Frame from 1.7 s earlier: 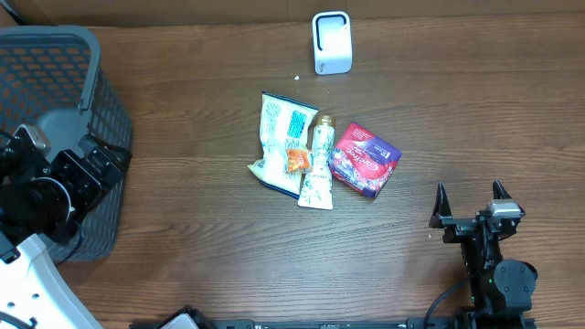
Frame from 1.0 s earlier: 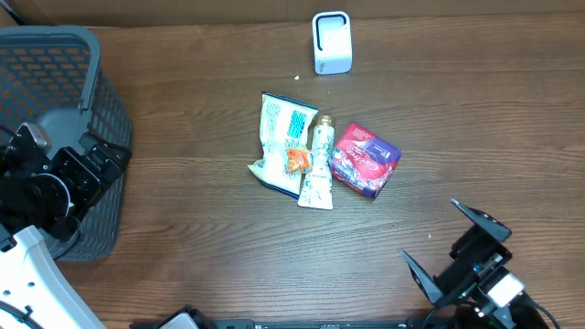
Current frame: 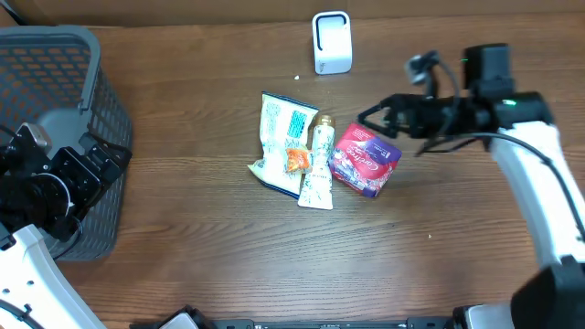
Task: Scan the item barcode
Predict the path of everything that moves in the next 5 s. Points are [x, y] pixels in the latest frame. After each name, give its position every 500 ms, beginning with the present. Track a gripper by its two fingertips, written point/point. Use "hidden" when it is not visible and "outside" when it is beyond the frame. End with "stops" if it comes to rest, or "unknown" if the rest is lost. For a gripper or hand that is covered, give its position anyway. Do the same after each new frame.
pink and purple Carefree pack: [365, 160] [365, 160] [365, 161] [363, 159] [351, 156] [339, 166] [355, 172] [361, 174] [366, 173] [374, 169] [383, 165]
robot's right gripper: [355, 122]/[380, 124] [320, 157]/[362, 150] [341, 163]/[360, 157] [354, 157]/[355, 157] [338, 136]/[339, 136] [332, 153]/[332, 153] [392, 149]/[407, 157] [375, 147]/[387, 150] [378, 159]/[393, 162] [407, 145]/[445, 156] [384, 158]/[422, 167]

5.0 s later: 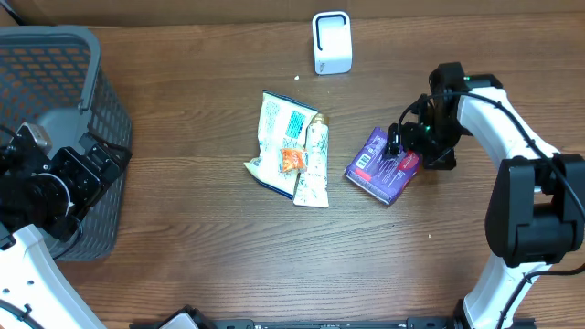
pink and purple Carefree pack: [383, 165] [382, 163] [381, 160] [381, 159] [388, 146] [387, 150] [384, 160] [372, 171] [335, 184] [326, 183] [326, 183]
robot's right gripper: [384, 158]/[422, 167] [397, 157]/[421, 171] [400, 151]/[413, 163] [394, 152]/[409, 163] [404, 148]/[404, 149] [436, 102]/[437, 103] [429, 133]/[434, 133] [378, 154]/[386, 154] [313, 164]/[330, 162] [314, 146]/[356, 144] [338, 170]/[378, 169]

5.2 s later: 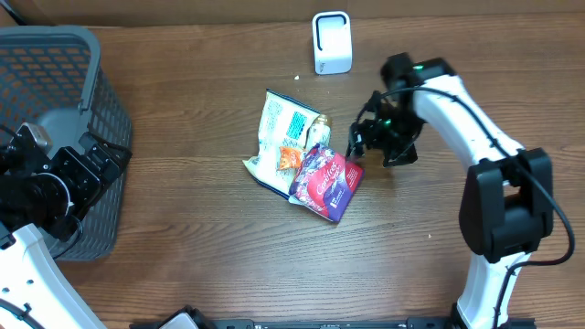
pink and purple Carefree pack: [326, 183] [323, 186] [323, 185] [329, 125] [335, 59] [331, 35] [338, 21] [459, 63] [550, 97] hidden hidden
robot's right gripper: [348, 161]/[382, 165] [336, 174]/[357, 180] [346, 176]/[347, 176] [363, 142]/[363, 142] [363, 54]/[363, 54] [356, 31]/[356, 31] [351, 38]/[351, 38] [479, 54]/[479, 54] outside outside [453, 84]/[478, 109]

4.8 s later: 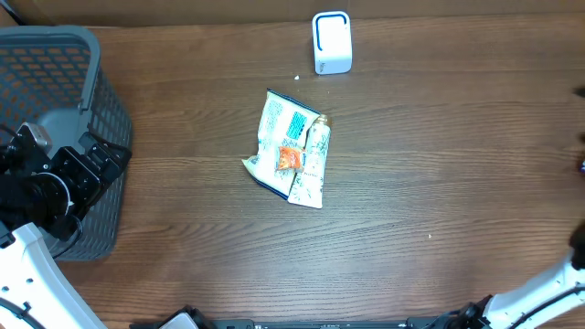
white tube with gold cap: [312, 164] [312, 164] [312, 164] [312, 164] [318, 164] [324, 164] [332, 163] [345, 160] [350, 138] [345, 87] [339, 35]
white snack bag with teal label: [281, 144] [281, 144] [276, 146] [269, 149] stops
small orange packet: [291, 159] [291, 159] [286, 164] [278, 174] [277, 177] [276, 180] stops
robot's right gripper: [566, 89]/[577, 132] [358, 103]/[385, 110] [298, 122]/[317, 124] [264, 167]/[283, 167] [281, 140]/[316, 139] [308, 159]/[326, 160] [341, 155]/[365, 157] [342, 153]/[364, 149] [349, 144]/[353, 143] [335, 63]/[338, 63] outside

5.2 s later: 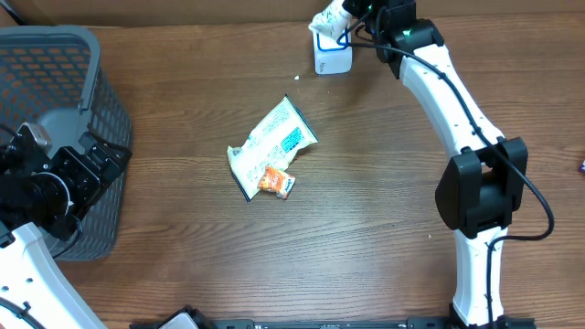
white tube with gold cap: [336, 15] [336, 27] [380, 26] [528, 63] [571, 99] [581, 124] [581, 136] stops
robot's right gripper: outside [355, 7]/[356, 8] [399, 2]/[401, 3] [583, 44]/[583, 46] outside outside outside outside [519, 55]/[531, 80] [348, 85]/[379, 90] [290, 125]/[321, 123]

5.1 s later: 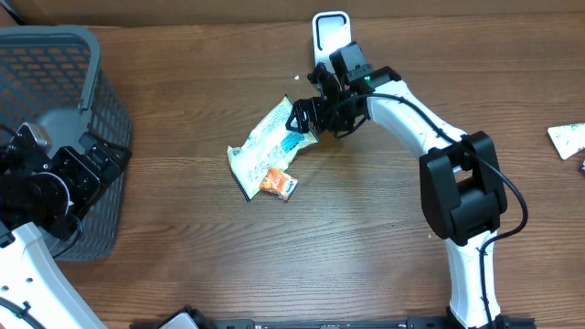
white snack bag with teal label: [271, 147] [271, 147] [264, 150] [281, 146] [350, 116] [407, 114] [435, 136] [424, 138] [393, 130] [354, 121] [368, 134]
small orange packet: [278, 184] [278, 184] [277, 185] [294, 189] [308, 192] stops
robot's right gripper: [288, 127]/[319, 125] [291, 130]/[316, 131] [267, 132]/[296, 130] [293, 139]/[293, 139] [369, 83]/[369, 83] [421, 108]/[421, 108] [451, 112]/[451, 112] [419, 117]/[419, 117] [388, 113]/[388, 113] [347, 99]/[347, 99] [390, 128]/[390, 128]

